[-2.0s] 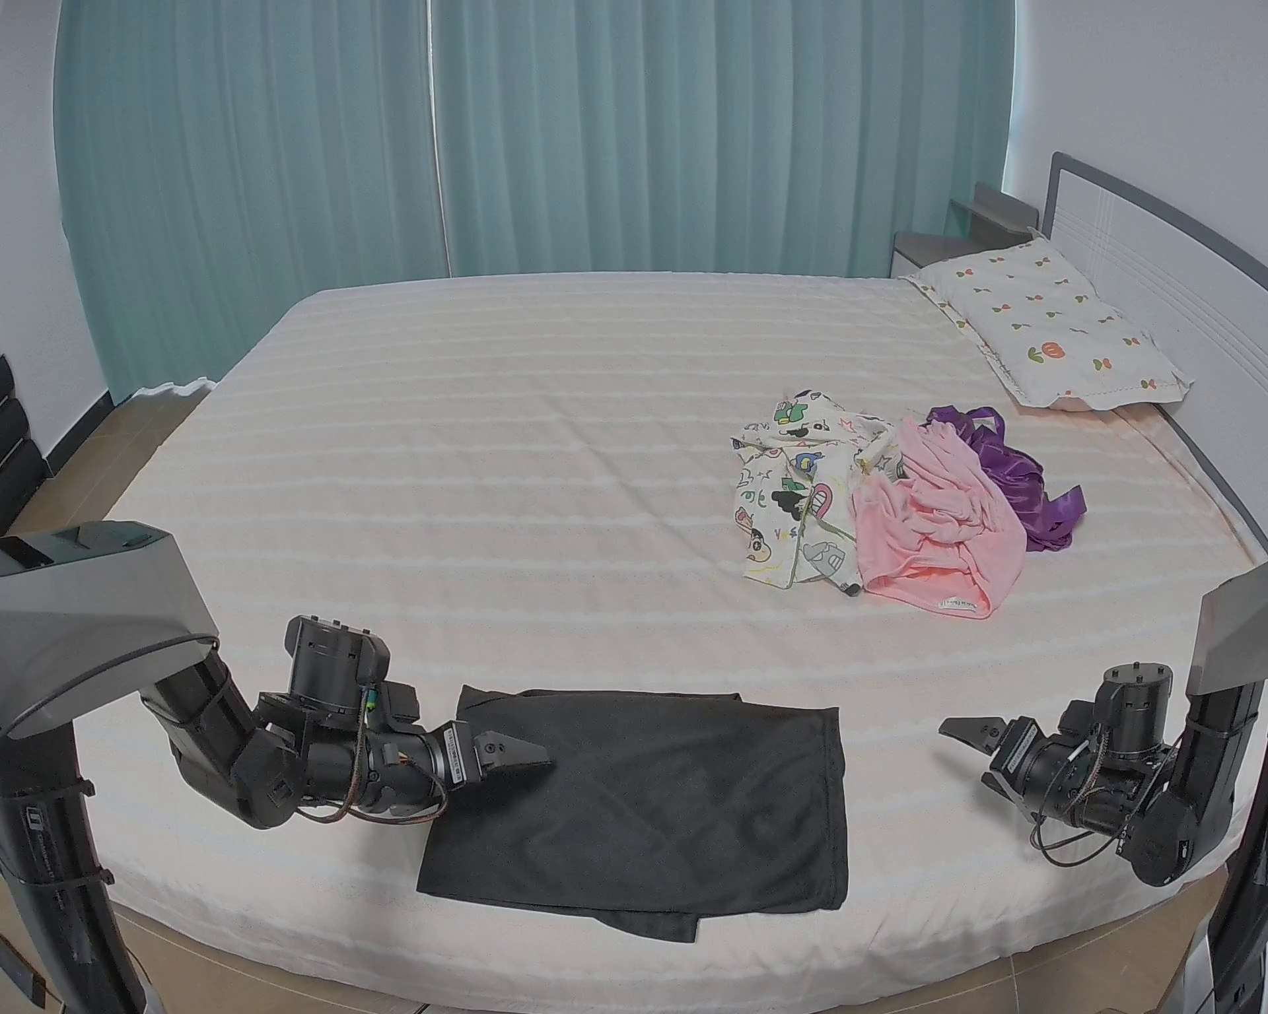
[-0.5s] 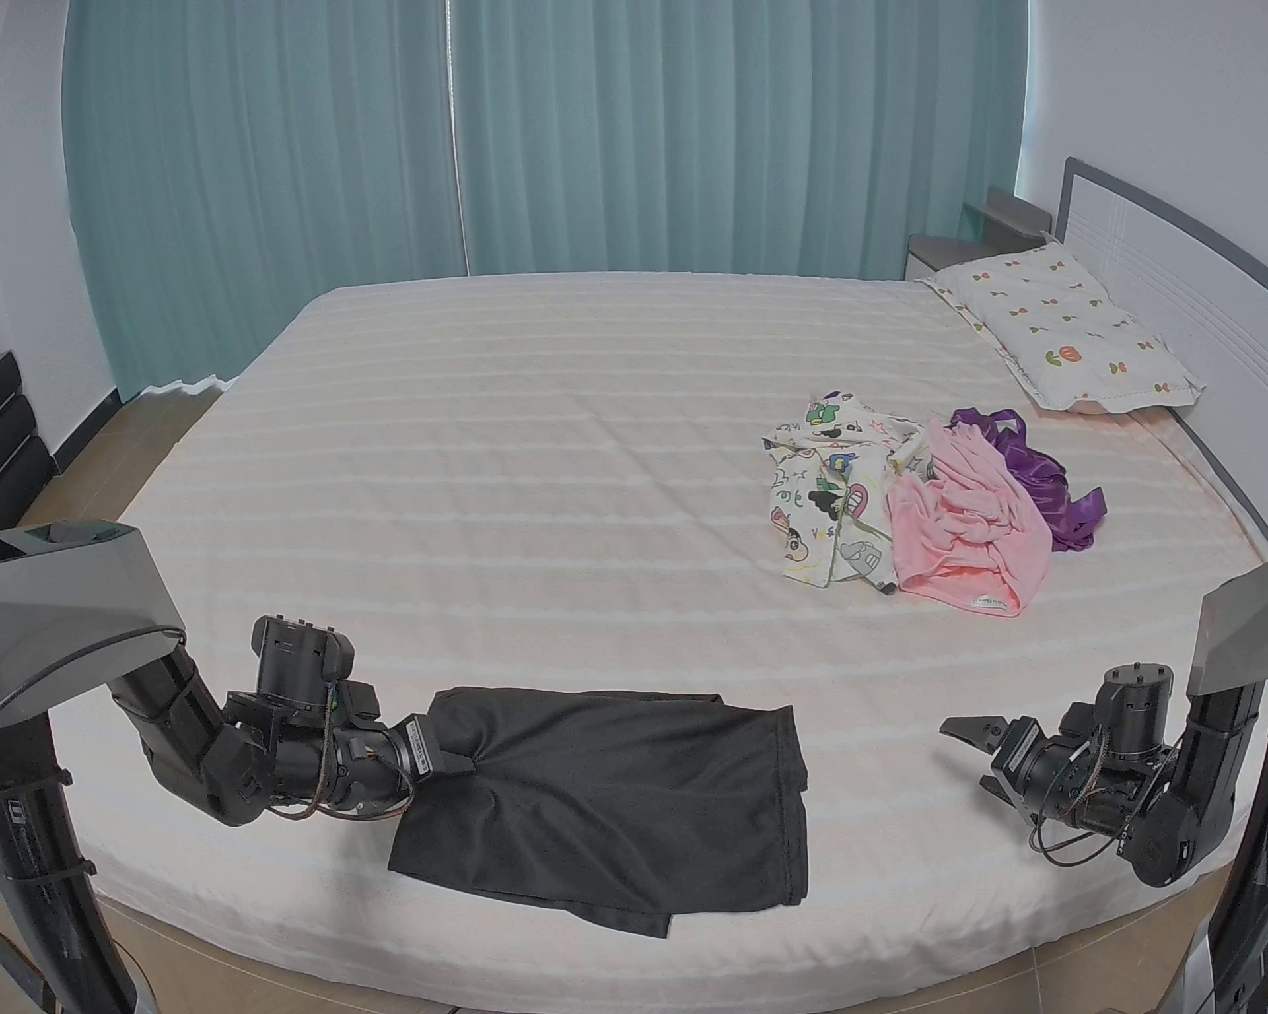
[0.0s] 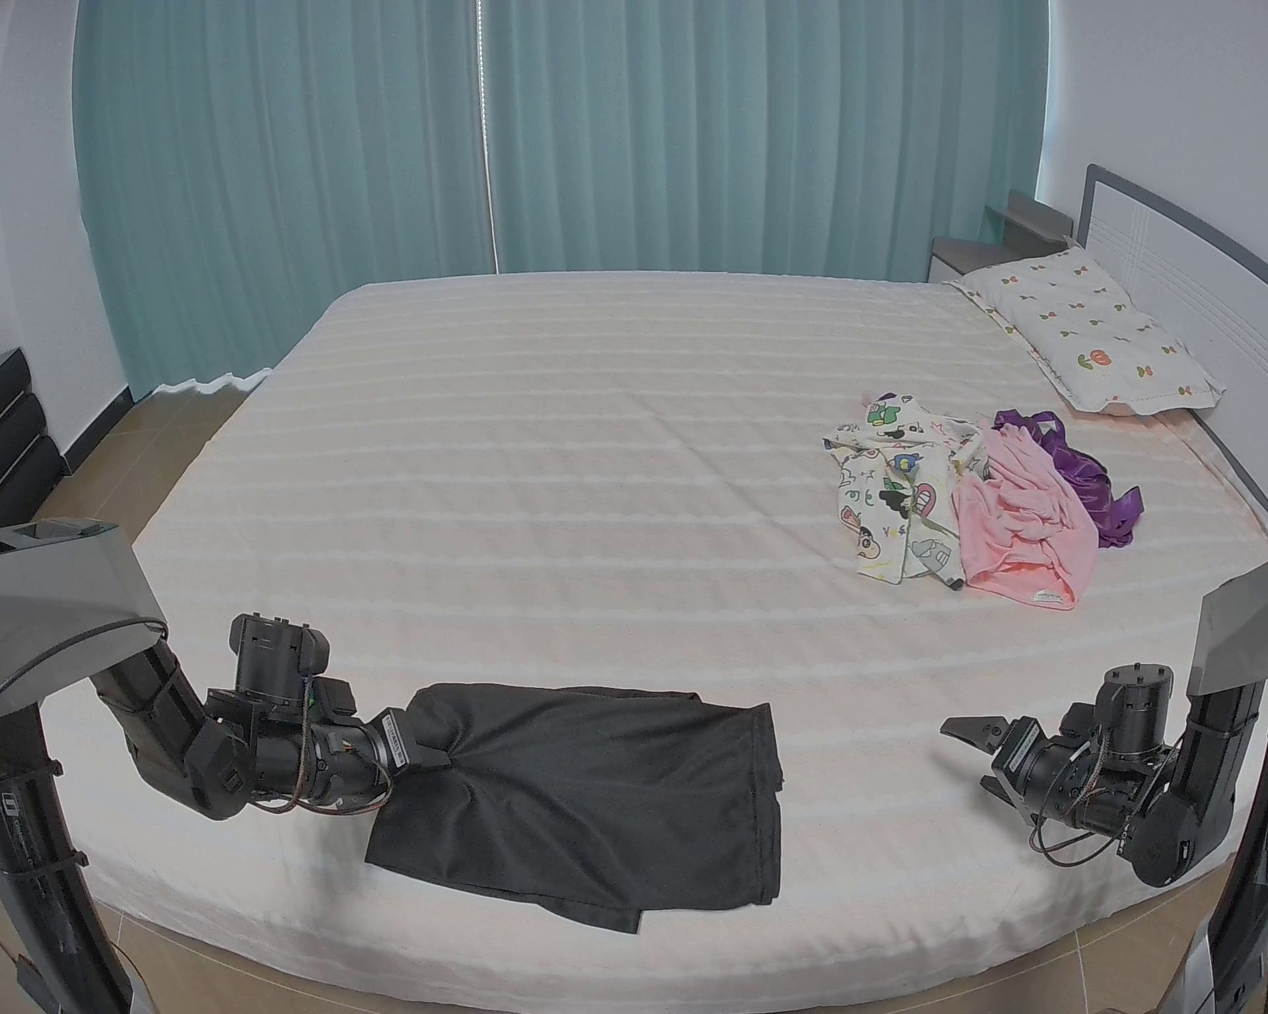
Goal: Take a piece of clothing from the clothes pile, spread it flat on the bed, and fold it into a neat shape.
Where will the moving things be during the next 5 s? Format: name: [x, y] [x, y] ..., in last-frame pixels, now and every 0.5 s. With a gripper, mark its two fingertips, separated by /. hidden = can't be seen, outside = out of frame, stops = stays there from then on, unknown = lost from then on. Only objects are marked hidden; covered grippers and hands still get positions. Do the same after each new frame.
black folded trousers: [580, 796] [579, 794] [581, 802] [583, 812] [580, 822] [580, 822] [596, 828] stops
robot's left gripper: [442, 764]/[448, 760] [437, 763]/[443, 759] [425, 780]/[454, 760] [369, 767]/[419, 707] [314, 783]/[341, 713] stops
robot's right gripper: [948, 722]/[985, 776] [948, 722]/[985, 776] [948, 722]/[985, 776] [906, 740]/[950, 787] [756, 824]/[823, 836] [727, 876]/[786, 874] [792, 908]/[796, 907] [763, 862]/[834, 858] [747, 732]/[815, 749] [763, 719]/[771, 722] [782, 707]/[786, 709]

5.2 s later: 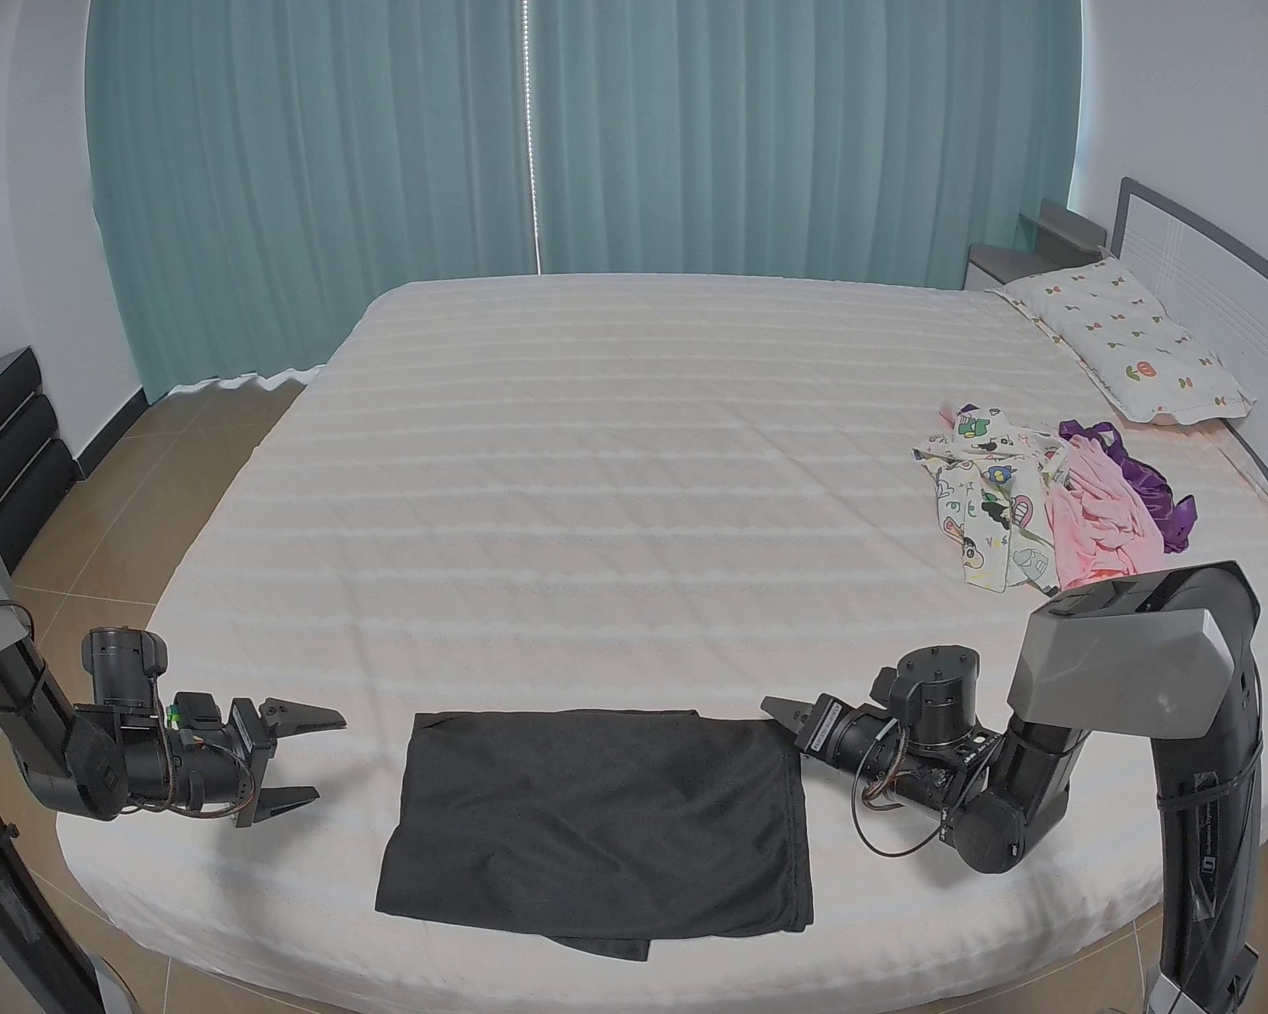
robot's left gripper: [317, 791]/[343, 721] [303, 770]/[327, 699] [241, 703]/[251, 640] [216, 844]/[210, 866] [178, 933]/outside [86, 844]/[184, 934] [55, 833]/[149, 893] [61, 845]/[151, 895] stops
robot's right gripper: [770, 697]/[808, 718] [881, 618]/[933, 665] [1075, 600]/[1114, 635] [1164, 763]/[1201, 751] [1174, 863]/[1227, 812] [1195, 850]/[1254, 800] [1195, 850]/[1265, 802] [1184, 862]/[1252, 811] [1166, 893]/[1245, 802] [1184, 868]/[1254, 798] [1190, 862]/[1255, 797]

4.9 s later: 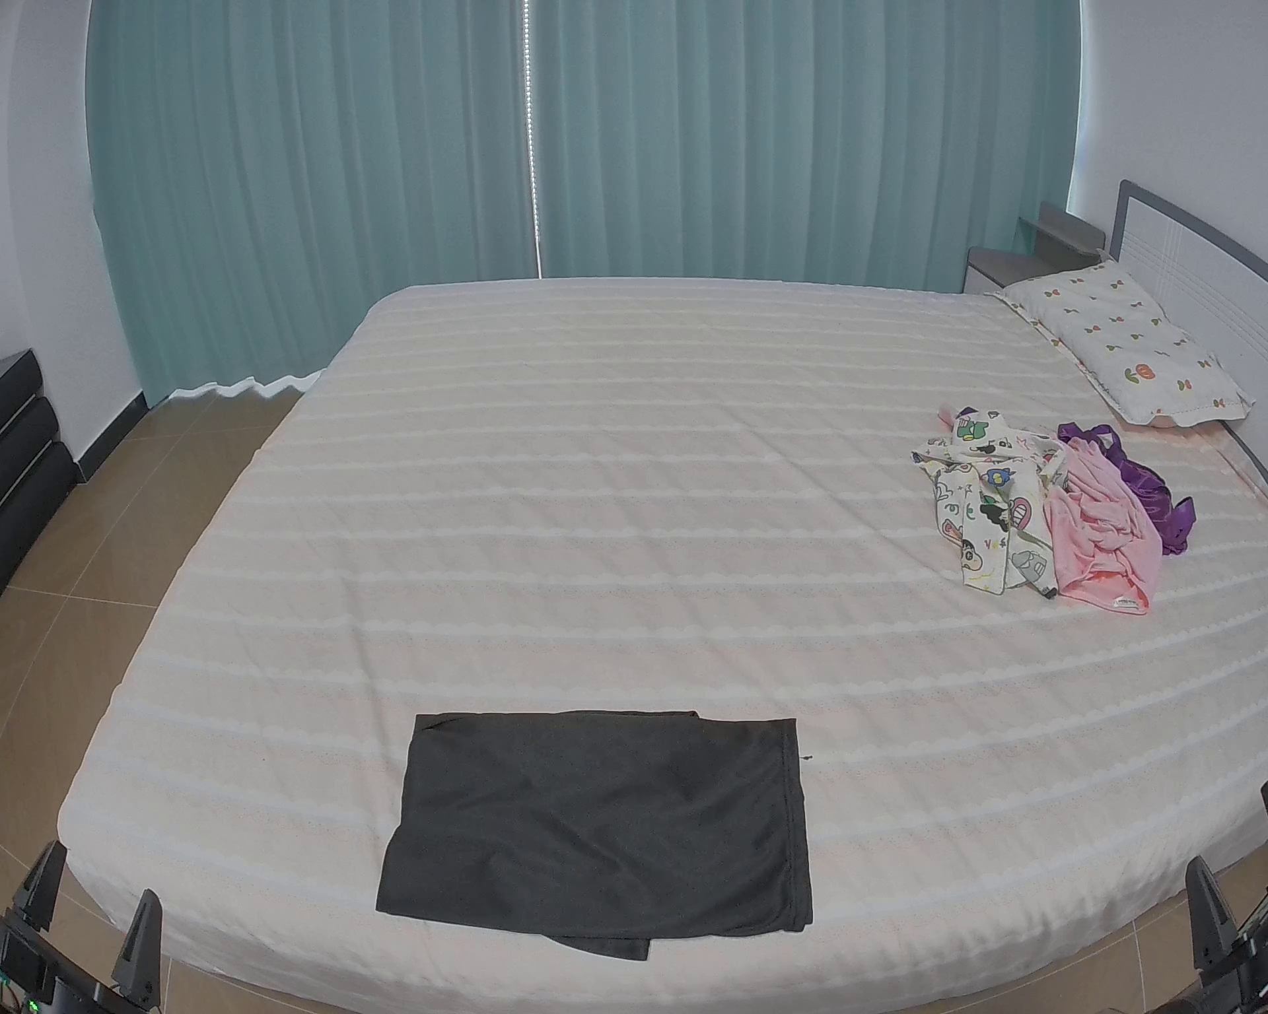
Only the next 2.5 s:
robot's right gripper: [1200, 854]/[1267, 784] [1191, 856]/[1259, 798] [1186, 860]/[1255, 809] stops

